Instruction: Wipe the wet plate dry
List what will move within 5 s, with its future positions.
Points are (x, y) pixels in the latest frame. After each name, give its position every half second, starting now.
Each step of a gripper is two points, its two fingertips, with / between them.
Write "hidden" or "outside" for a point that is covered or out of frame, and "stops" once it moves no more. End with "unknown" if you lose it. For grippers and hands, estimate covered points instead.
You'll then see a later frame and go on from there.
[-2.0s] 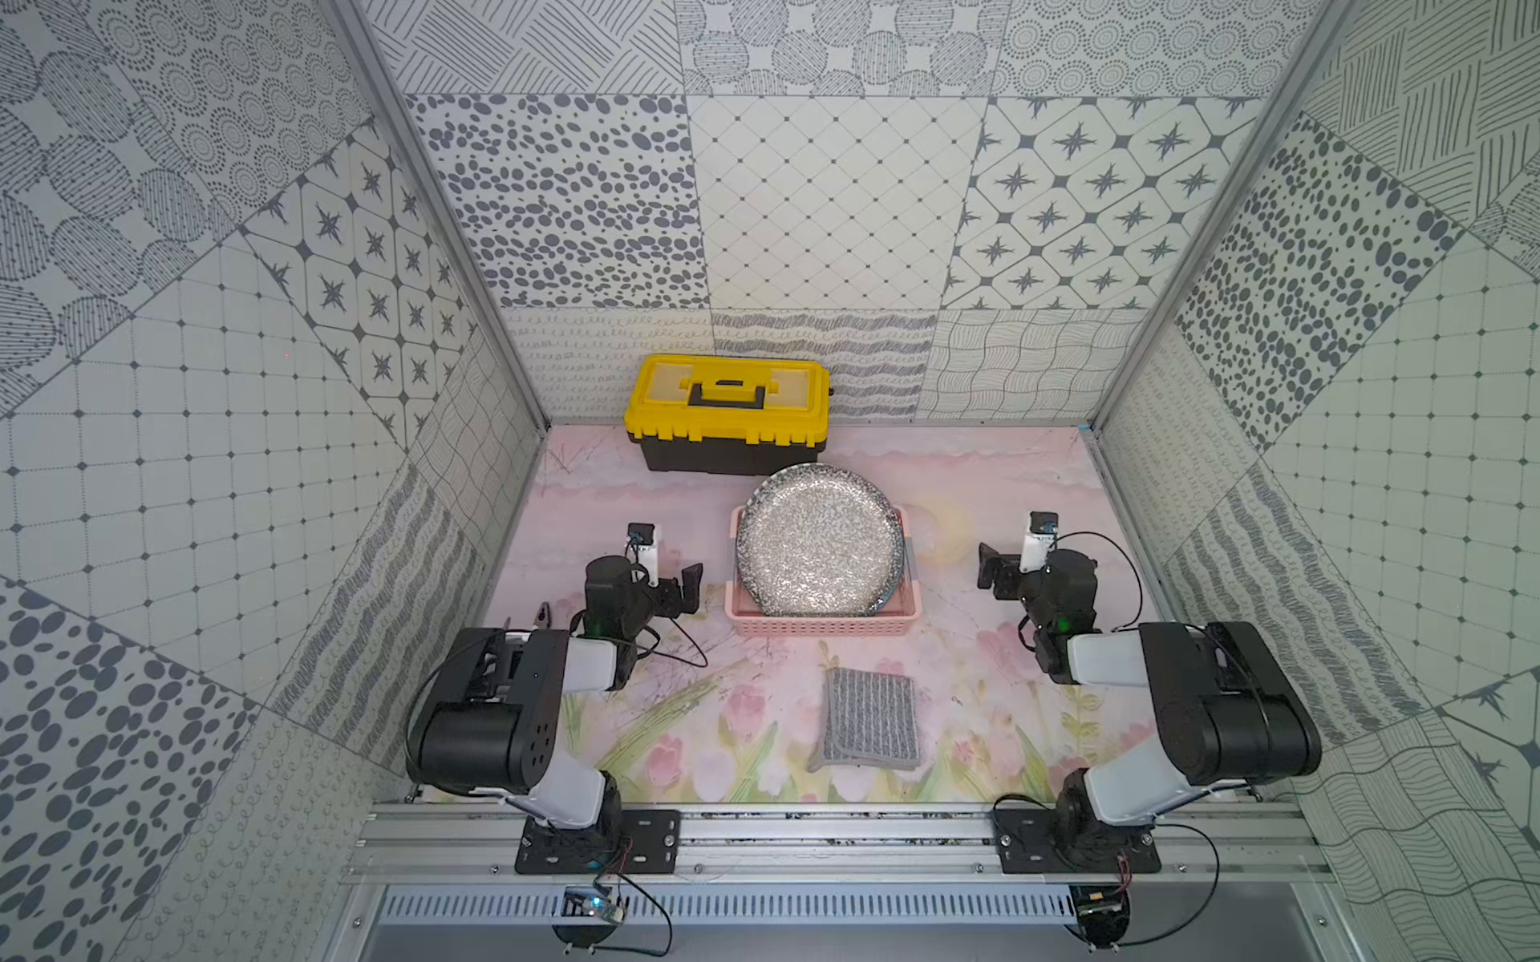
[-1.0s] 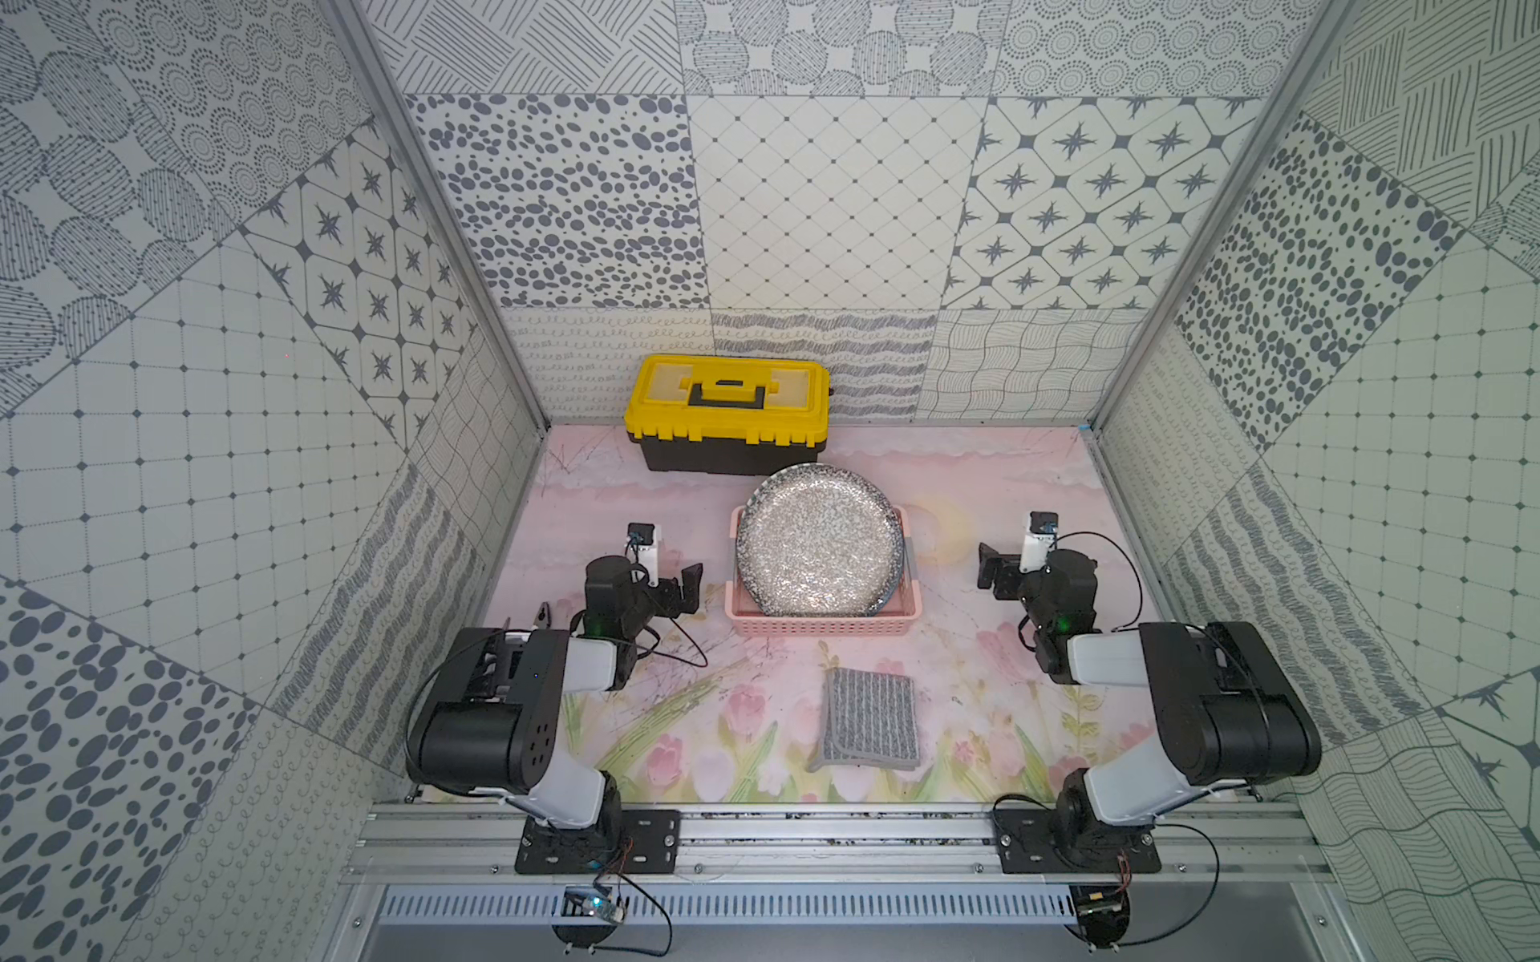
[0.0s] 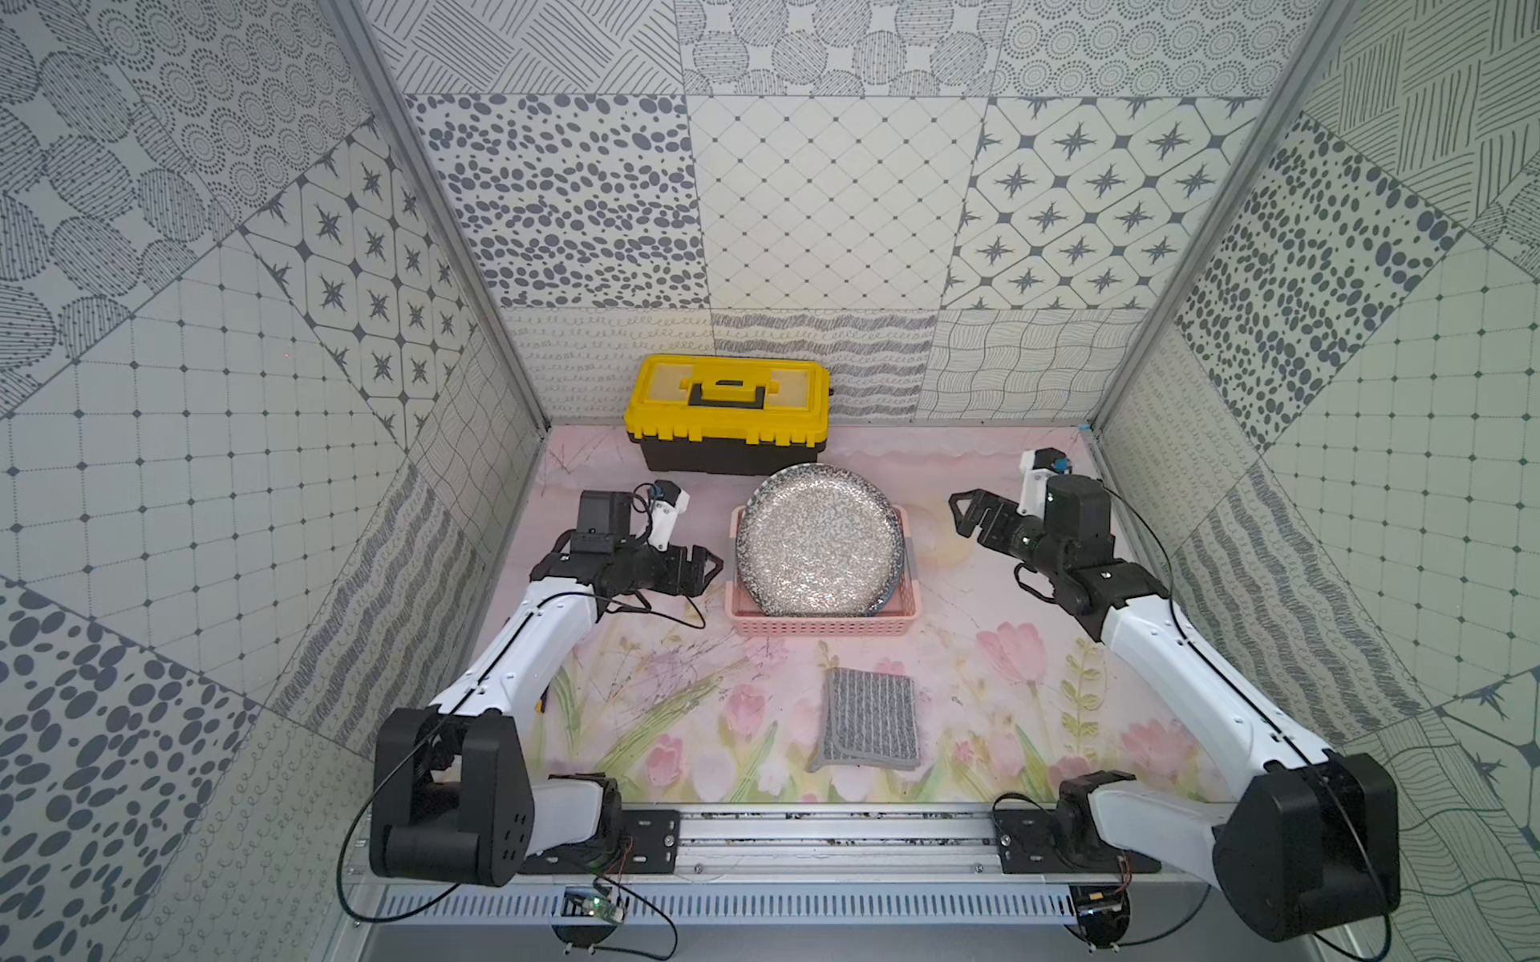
robot's left gripper: (674, 551)/(716, 561) (710, 598)/(746, 607) (720, 604)/(750, 612) (718, 592)/(747, 601) (709, 579)/(740, 590) (727, 585)/(745, 591) (726, 581)/(740, 584) (726, 578)/(737, 581) (723, 574)/(732, 576) (717, 572)/(723, 574) (713, 572)/(720, 573)
robot's right gripper: (951, 499)/(996, 517) (880, 535)/(917, 536) (880, 513)/(909, 514) (875, 518)/(902, 518) (874, 519)/(901, 519) (871, 519)/(900, 518) (873, 527)/(901, 524) (874, 528)/(896, 525) (880, 537)/(891, 536) (873, 543)/(883, 543) (855, 545)/(861, 544)

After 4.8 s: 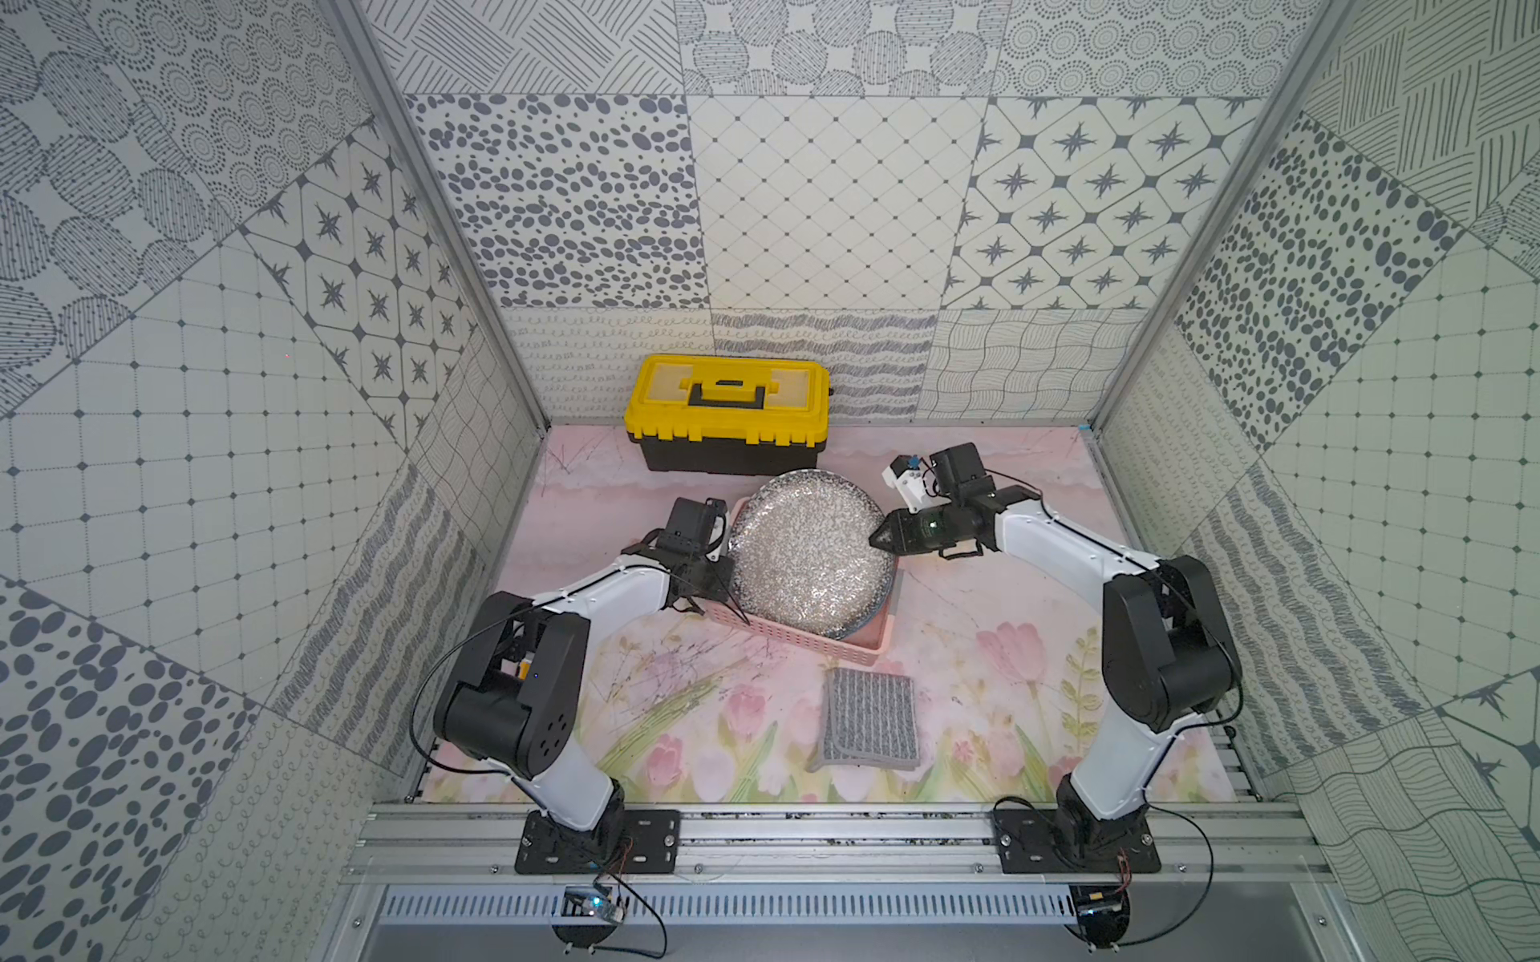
speckled gray plate: (811, 556) (806, 551) (818, 540) (833, 518) (831, 519) (820, 530) (811, 532) (800, 534) (790, 536) stops
robot's left gripper: (715, 572)/(721, 573) (711, 571)/(718, 573) (707, 570)/(726, 575) (691, 548)/(743, 563) (693, 533)/(742, 542) (740, 551)/(767, 554) (752, 556)/(763, 555) (755, 557)/(758, 555) (737, 559)/(741, 557) (728, 558)/(732, 557) (724, 562)/(729, 560)
robot's right gripper: (866, 543)/(876, 542) (852, 538)/(857, 538) (860, 531)/(865, 531) (891, 509)/(896, 510) (894, 508)/(898, 510) (883, 518)/(886, 520) (877, 526)/(879, 528) (878, 528)/(880, 530) (881, 532)/(906, 541) (849, 690)/(882, 676) (860, 720)/(890, 704)

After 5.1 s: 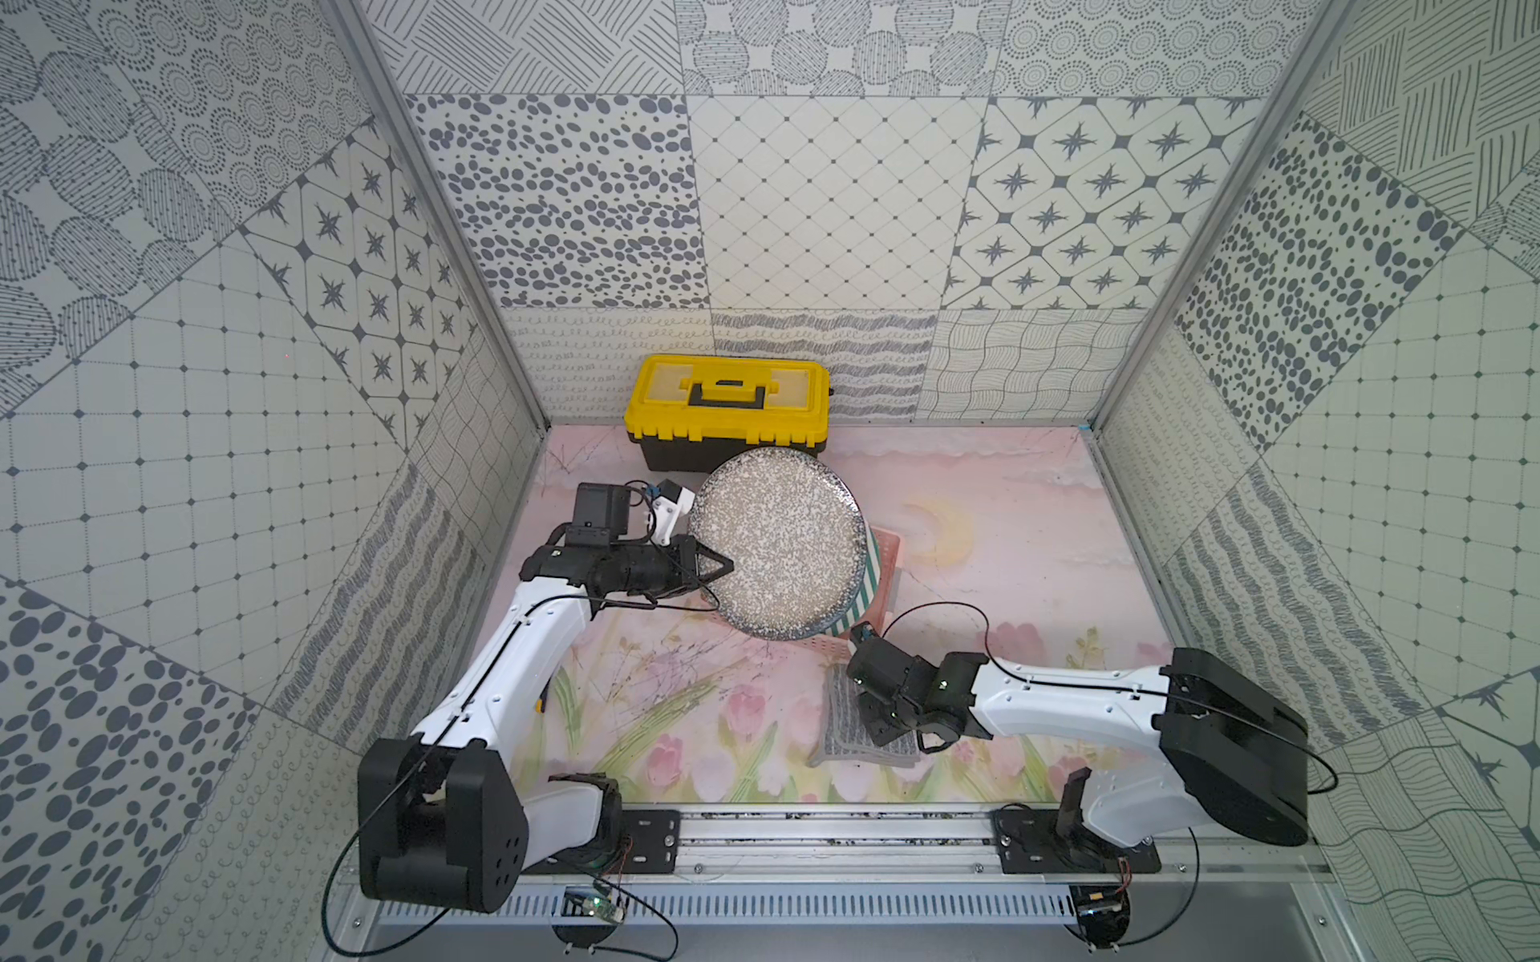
gray striped cloth: (869, 717) (855, 701) (835, 593) (807, 513) (765, 514) (786, 514) (763, 534) (785, 544) (816, 567) (758, 609) (849, 589)
robot's right gripper: (862, 716)/(884, 705) (865, 699)/(869, 697) (844, 589)/(847, 587) (829, 503)/(833, 502) (738, 535)/(741, 533) (841, 499)/(845, 499) (735, 558)/(738, 556) (827, 538)/(830, 537) (802, 578)/(805, 577) (733, 614)/(737, 611) (862, 586)/(866, 586)

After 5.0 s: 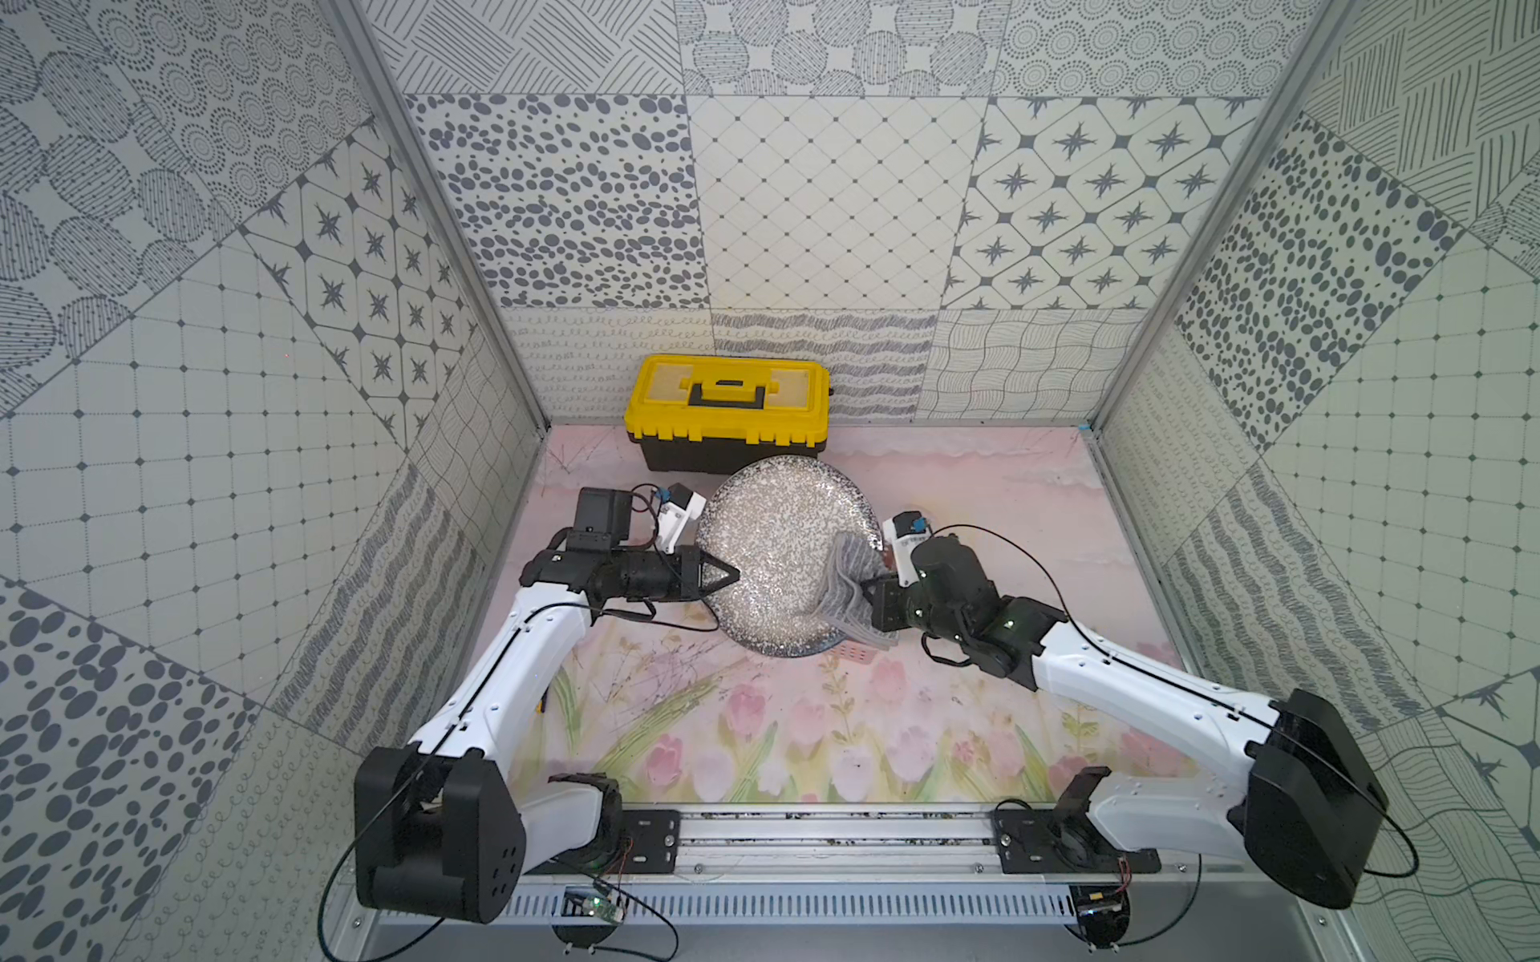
speckled gray plate: (792, 556) (799, 558) (807, 589) (813, 597) (812, 601) (810, 606) (807, 602) (802, 590) (793, 579) (796, 571) (796, 557)
gray striped cloth: (849, 589) (938, 469) (861, 416) (768, 466) (780, 489) (806, 505) (848, 511) (872, 516) (882, 519) (883, 528) (883, 548)
robot's left gripper: (731, 570)/(736, 570) (736, 569)/(740, 570) (746, 581)/(751, 586) (752, 580)/(757, 585) (751, 581)/(756, 586) (752, 581)/(756, 586) (754, 576)/(758, 581) (745, 553)/(749, 557) (738, 530)/(743, 532) (737, 526)/(741, 527) (736, 514)/(740, 514)
robot's right gripper: (862, 586)/(866, 586) (950, 469)/(953, 470) (872, 400)/(875, 401) (774, 475)/(777, 474) (775, 499)/(777, 498) (824, 510)/(826, 510) (859, 522)/(861, 522) (876, 521)/(878, 521) (882, 523)/(884, 524) (884, 525)/(886, 525) (885, 540)/(888, 540)

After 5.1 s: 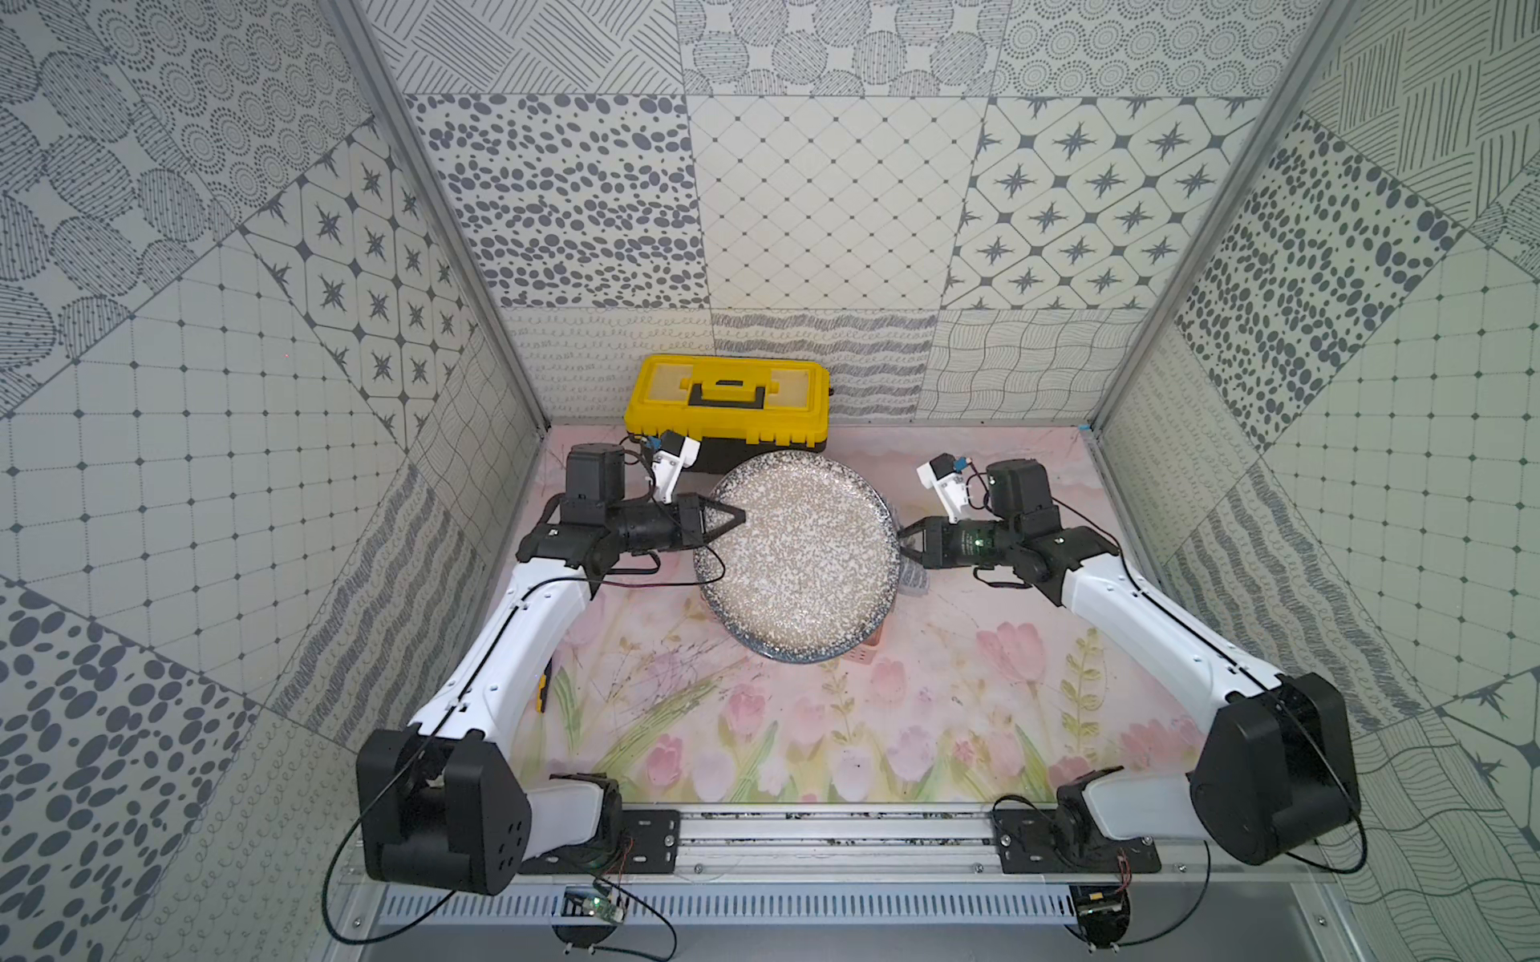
speckled gray plate: (796, 556) (799, 542) (797, 531) (796, 529) (793, 521) (792, 521) (792, 528) stops
gray striped cloth: (883, 551) (876, 582) (858, 616) (829, 621) (763, 611) (711, 576) (758, 585) (839, 643) (896, 708) stops
robot's right gripper: (885, 543)/(887, 543) (881, 569)/(883, 569) (859, 608)/(862, 607) (834, 624)/(837, 622) (769, 620)/(772, 617) (712, 575)/(716, 572) (740, 579)/(744, 577) (864, 643)/(867, 641) (914, 709)/(918, 708) (897, 687)/(938, 679) (907, 562)/(931, 572)

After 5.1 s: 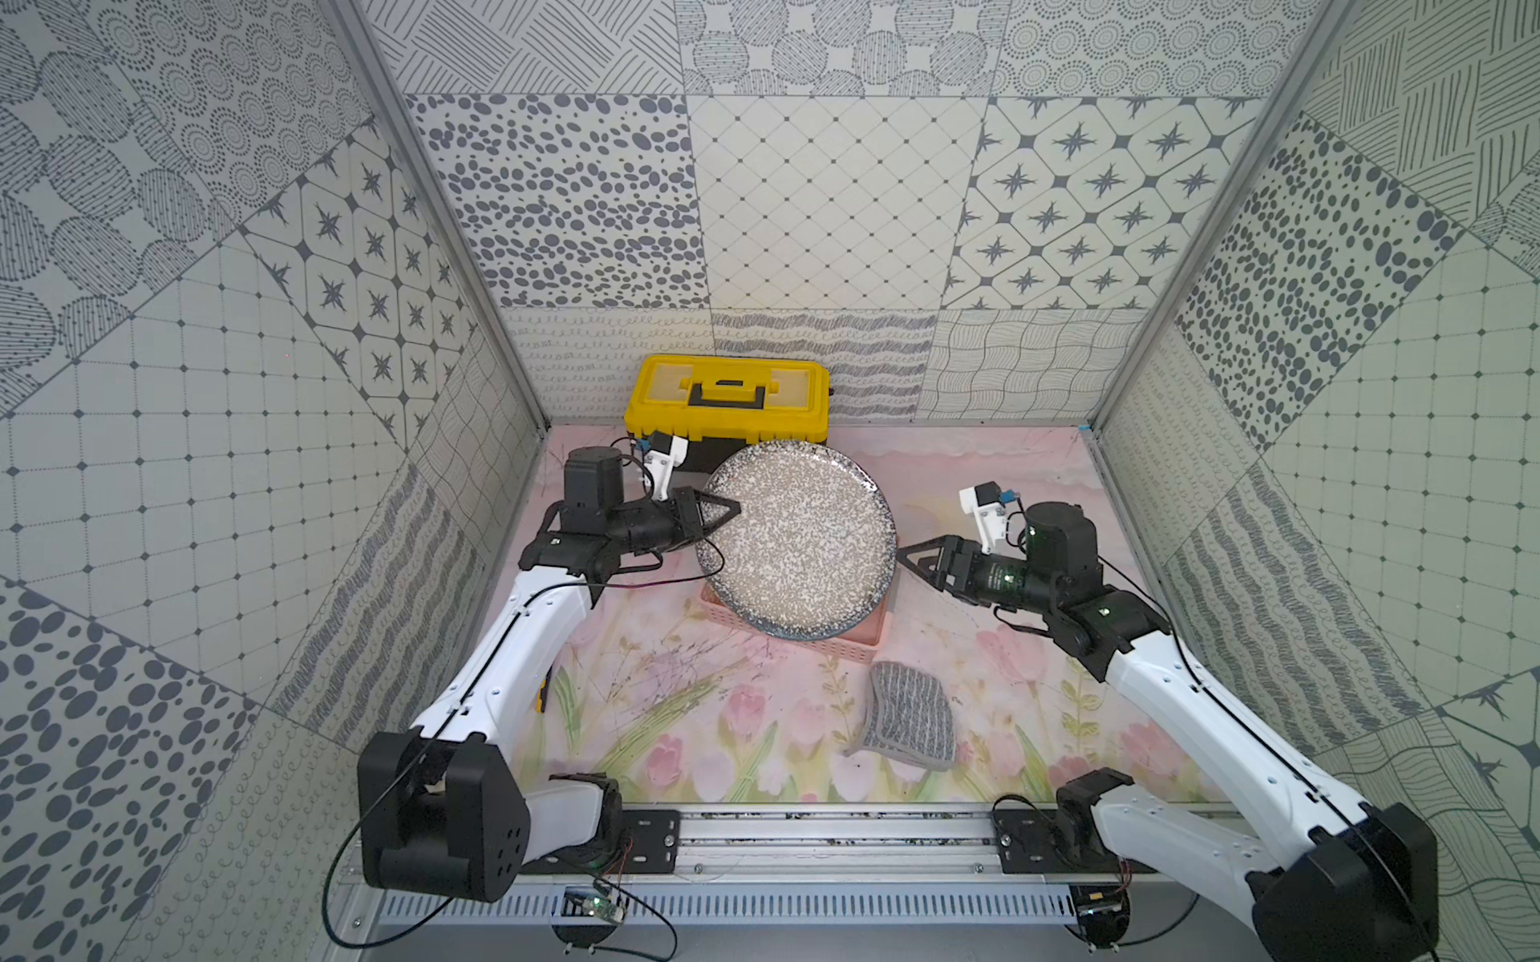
speckled gray plate: (796, 539) (801, 536) (801, 524) (912, 495) (1008, 502) (1008, 509) (1005, 509) (1000, 518) stops
robot's left gripper: (730, 506)/(734, 505) (734, 504)/(738, 502) (732, 494)/(737, 492) (712, 488)/(746, 493) (698, 537)/(739, 549) (697, 541)/(738, 553) stops
robot's right gripper: (897, 555)/(917, 566) (857, 544)/(870, 553) (858, 527)/(860, 531) (958, 510)/(959, 517) (1040, 535)/(1040, 545) (1035, 528)/(1036, 537) (1030, 536)/(1033, 551) (1030, 548)/(1037, 574) (980, 520)/(997, 546) (850, 535)/(879, 538) (847, 550)/(877, 547)

